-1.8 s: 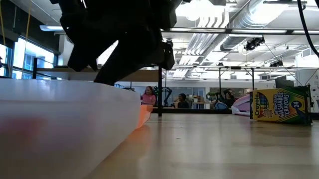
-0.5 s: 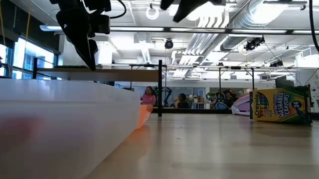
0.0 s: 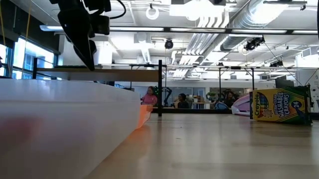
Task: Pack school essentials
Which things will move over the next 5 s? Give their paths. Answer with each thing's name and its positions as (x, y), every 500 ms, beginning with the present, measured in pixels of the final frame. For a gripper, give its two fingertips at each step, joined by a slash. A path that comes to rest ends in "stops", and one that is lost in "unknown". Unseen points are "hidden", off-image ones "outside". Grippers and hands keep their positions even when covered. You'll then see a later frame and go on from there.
yellow Crayola crayon box: (281, 105) (281, 105) (281, 105) (281, 105) (281, 105) (281, 105) (280, 105) (270, 99) (249, 84) (227, 51) (204, 13)
robot's left gripper: (92, 68)/(91, 60) (93, 66)/(93, 56) (118, 47)/(120, 29) (120, 46)/(125, 26) (119, 47)/(128, 29) (119, 47)/(128, 30) (119, 47)/(129, 30) (116, 48)/(124, 27) (96, 49)/(99, 25) (54, 45)/(53, 9) outside
robot's right gripper: outside/(216, 4) (244, 23)/(249, 25) (265, 37)/(274, 42) (270, 65)/(280, 70) (273, 85)/(281, 89) (279, 98)/(288, 101) (280, 101)/(285, 103) (276, 98)/(280, 101) (253, 81)/(256, 86) (223, 41)/(225, 50) (210, 7)/(210, 18)

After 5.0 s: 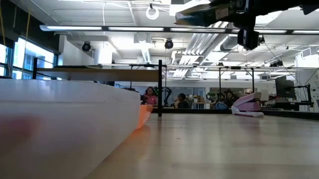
yellow Crayola crayon box: (204, 13) (202, 9) (201, 6) (202, 7) (204, 8) (207, 10) (205, 16) (203, 21) (203, 23) (203, 23) (205, 19)
translucent pencil case with orange lid: (70, 124) (70, 124) (72, 125) (97, 126) (155, 127) (158, 127) (159, 127) (159, 127) (156, 127) (137, 127) (116, 123)
robot's left gripper: outside outside outside outside/(19, 122) (9, 123)/(60, 113) (26, 104)/(66, 98) (114, 72)/(145, 49) (137, 91)/(170, 66) (138, 109)/(171, 90) (138, 109)/(169, 93) (132, 109)/(161, 99)
robot's right gripper: (210, 7)/(210, 18) outside/(207, 6) outside/(209, 9) outside/(209, 10) (211, 0)/(211, 11) (214, 2)/(214, 14) (208, 10)/(209, 20) (206, 16)/(208, 25) stops

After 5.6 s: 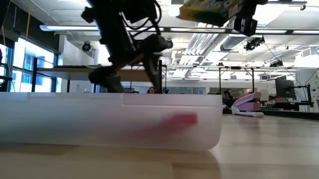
yellow Crayola crayon box: (209, 10) (203, 1) (184, 0) hidden hidden (129, 20) (129, 59) (134, 77) (142, 82) (143, 89) (142, 96)
robot's left gripper: (132, 100)/(160, 88) (123, 80)/(147, 71) (105, 57)/(125, 48) (89, 41)/(105, 31) (85, 44)/(99, 34) stops
robot's right gripper: (217, 2)/(216, 13) outside/(222, 0) outside outside outside (146, 14)/(148, 37) (145, 51)/(146, 70) (147, 50)/(148, 74) (152, 53)/(156, 81) (151, 58)/(157, 82) (144, 70)/(153, 89)

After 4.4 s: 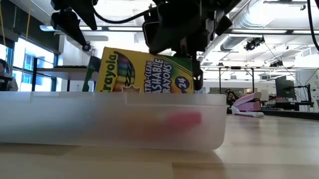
yellow Crayola crayon box: (144, 87) (143, 95) (142, 100) (142, 100) (142, 100) (142, 100) (142, 100) (144, 101) (150, 103) (154, 110) (154, 110)
translucent pencil case with orange lid: (110, 121) (110, 121) (110, 121) (110, 121) (110, 121) (110, 121) (110, 121) (112, 120) (117, 120) (124, 118) (124, 118)
robot's left gripper: (86, 44)/(98, 32) (86, 44)/(98, 32) (77, 40)/(82, 23) (76, 34)/(71, 15) (71, 57)/(68, 50) (72, 70)/(72, 70) (44, 100)/(44, 100) (70, 143)/(70, 143) (120, 123)/(120, 123) (128, 117)/(128, 117) (137, 96)/(137, 96)
robot's right gripper: (154, 57)/(160, 83) (145, 68)/(154, 89) (150, 64)/(160, 80) (155, 71)/(163, 81) (156, 71)/(156, 71) (158, 76)/(158, 76) (158, 83)/(158, 83) (168, 88)/(168, 88) (173, 86)/(173, 86) (173, 84)/(173, 84) (182, 70)/(182, 70)

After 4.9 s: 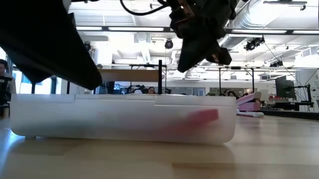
yellow Crayola crayon box: (154, 110) (154, 110) (154, 110) (154, 110) (154, 110) (154, 110) (154, 110) (154, 110) (153, 109) (152, 106) (151, 103)
translucent pencil case with orange lid: (124, 118) (124, 118) (124, 118) (124, 118) (124, 118) (124, 118) (124, 118) (124, 118) (124, 116) (125, 113) (126, 110)
robot's left gripper: (133, 99)/(133, 99) (148, 47)/(148, 47) (128, 20)/(128, 20) (99, 40)/(99, 40) (104, 45)/(104, 44) (107, 53)/(110, 45) (99, 60)/(101, 55) (98, 62)/(100, 57) (98, 62)/(101, 57) (93, 60)/(95, 53) (77, 43)/(77, 32)
robot's right gripper: (179, 73)/(179, 73) (188, 44)/(188, 44) (200, 42)/(200, 42) (207, 47)/(207, 47) (205, 47)/(209, 51) (200, 53)/(204, 59) (185, 71)/(188, 76) (185, 100)/(187, 102) (187, 107)/(188, 108) (187, 105)/(187, 105) (185, 93)/(185, 93)

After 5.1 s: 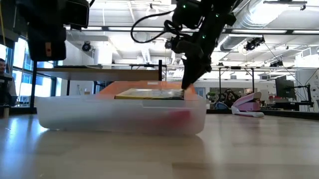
yellow Crayola crayon box: (151, 102) (152, 104) (153, 105) (154, 105) (154, 105) (154, 107) (152, 108) (149, 108) (146, 108) stops
translucent pencil case with orange lid: (126, 109) (130, 106) (134, 104) (134, 103) (134, 102) (133, 103) (133, 103) (131, 100) (130, 98) (130, 96) (136, 89)
robot's left gripper: (70, 47)/(70, 36) (57, 53)/(54, 38) (73, 104)/(72, 94) (92, 104)/(94, 95) (96, 103)/(98, 95) (90, 105)/(90, 97) (95, 107)/(95, 102) (96, 107)/(97, 102) (100, 106)/(102, 102) (102, 105)/(105, 101) (108, 105)/(111, 100)
robot's right gripper: (183, 89)/(183, 90) (181, 80)/(181, 80) (181, 79)/(182, 79) (181, 76)/(181, 76) (177, 67)/(177, 67) (179, 77)/(179, 77) (179, 78)/(179, 77) (178, 72)/(178, 72) (178, 66)/(179, 66) (178, 64)/(178, 63) (174, 55)/(175, 55)

